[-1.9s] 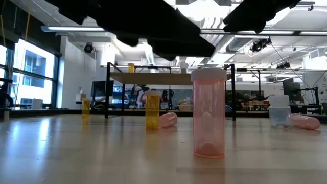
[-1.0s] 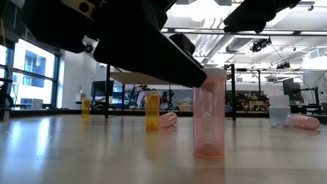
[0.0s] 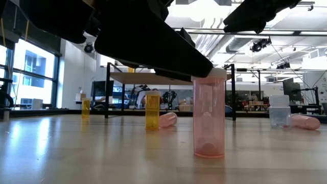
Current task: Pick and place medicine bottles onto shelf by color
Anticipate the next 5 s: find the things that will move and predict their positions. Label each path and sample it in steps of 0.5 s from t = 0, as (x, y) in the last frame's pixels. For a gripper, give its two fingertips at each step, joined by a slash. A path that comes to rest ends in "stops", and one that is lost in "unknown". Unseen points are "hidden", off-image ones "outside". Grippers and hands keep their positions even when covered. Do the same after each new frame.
pink pill bottle with white cap: (209, 113) (209, 113) (211, 110) (212, 70) (202, 29) (182, 43) (163, 58) (159, 68) stops
robot's left gripper: (224, 83)/(215, 76) (223, 82)/(215, 76) (222, 80)/(216, 76) (225, 44)/(222, 35) (193, 8)/(193, 3) (165, 28)/(168, 26) (161, 53)/(164, 52) (156, 65)/(159, 64) (155, 66)/(158, 65) (155, 65)/(161, 63) (154, 60)/(160, 58)

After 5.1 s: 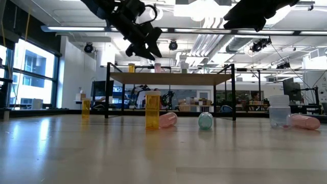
amber pill bottle with white cap: (152, 110) (152, 110) (152, 110) (152, 110) (152, 110) (152, 110) (152, 110) (152, 110) (152, 110) (152, 110) (142, 101)
robot's left gripper: (153, 58)/(159, 55) (147, 38)/(152, 35) (155, 32)/(158, 27) (154, 42)/(156, 36) (147, 42)/(147, 33) (144, 39)/(143, 30) (138, 41)/(139, 34) (138, 42)/(139, 35) (138, 42)/(139, 35) (138, 43)/(139, 36) (131, 52)/(130, 46)
robot's right gripper: (225, 18)/(224, 27) (225, 18)/(224, 27) (226, 17)/(225, 26) (227, 17)/(225, 26) (226, 16)/(219, 27) (202, 55)/(196, 60) (177, 78)/(176, 81) (167, 94)/(167, 96) (150, 111)/(153, 110) (152, 114)/(154, 113) (144, 105)/(146, 105)

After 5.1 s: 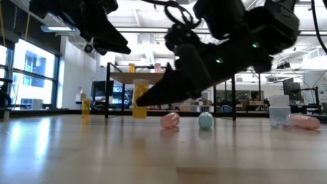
amber pill bottle with white cap: (140, 99) (129, 95) (122, 86) (116, 74) (111, 67) (112, 69) (114, 70) (117, 71) (120, 68) (123, 63) (127, 58)
robot's left gripper: (130, 53)/(127, 46) (126, 61)/(118, 56) (123, 60)/(115, 54) (124, 60)/(115, 54) (123, 60)/(115, 54) (122, 59)/(116, 55) (122, 59)/(117, 55) (124, 60)/(120, 57) (133, 59)/(132, 57) (136, 43)/(137, 42) (126, 52)/(129, 51)
robot's right gripper: (139, 102)/(141, 103) (127, 97)/(130, 98) (120, 85)/(124, 88) (115, 73)/(119, 76) (111, 70)/(115, 73) (111, 70)/(115, 73) (111, 71)/(115, 73) (116, 75)/(124, 80) (139, 30)/(144, 40) outside outside

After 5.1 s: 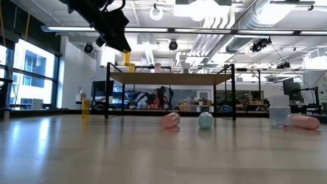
amber pill bottle with white cap: (127, 57) (128, 61) (128, 64) stops
robot's left gripper: (127, 51)/(129, 50) (128, 62)/(131, 61) (128, 63)/(131, 62) (127, 62)/(133, 61) (130, 47)/(136, 43) (130, 40)/(133, 35) (136, 43)/(138, 37) (139, 36)/(137, 26) (139, 32)/(137, 23) stops
robot's right gripper: outside outside outside outside outside (216, 11)/(218, 19) (249, 43)/(249, 49) (270, 68)/(275, 72) (275, 86)/(281, 89) (275, 93)/(281, 96) (275, 103)/(280, 104)

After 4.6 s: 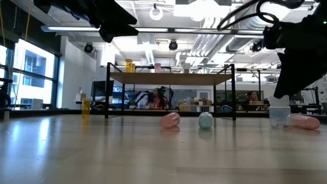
clear bottle with white cap: (279, 111) (279, 111) (265, 99) (231, 67) (197, 35) (193, 37) (192, 54) (190, 63) (188, 66) stops
robot's left gripper: (139, 33)/(137, 23) (138, 33)/(137, 24) (138, 33)/(137, 24) (138, 33)/(137, 23) (138, 34)/(137, 24) (138, 34)/(137, 25) (138, 34)/(137, 25) (138, 34)/(137, 25) (138, 34)/(136, 25) (138, 35)/(136, 26) (135, 40)/(134, 32)
robot's right gripper: (276, 98)/(282, 100) (276, 103)/(279, 103) (261, 88)/(264, 90) (218, 54)/(221, 56) (191, 23)/(195, 25) (190, 25)/(194, 28) (190, 50)/(194, 51) (186, 59)/(190, 60) (186, 62)/(189, 63) (184, 61)/(190, 63) (183, 51)/(189, 54)

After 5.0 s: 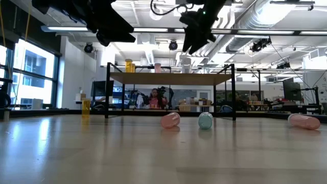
pink pill bottle with white cap: (170, 120) (170, 120) (170, 120) (170, 120) (170, 120) (170, 120) (171, 120) (172, 120) (162, 114) (153, 100) (148, 83)
robot's left gripper: (135, 40)/(134, 32) (134, 42)/(133, 33) (149, 47)/(151, 35) (161, 68)/(167, 61) (171, 98)/(181, 94) (166, 106)/(177, 106) (163, 121)/(173, 122) (163, 124)/(168, 126) (161, 123)/(163, 125) (146, 103)/(148, 103) (143, 79)/(143, 77)
robot's right gripper: (183, 51)/(189, 54) (199, 42)/(203, 44) (216, 44)/(219, 47) (223, 61)/(228, 61) (217, 57)/(223, 58) (217, 57)/(223, 58) (216, 57)/(222, 58) (216, 57)/(222, 58) (215, 56)/(221, 57) (211, 55)/(216, 57) (178, 38)/(180, 43)

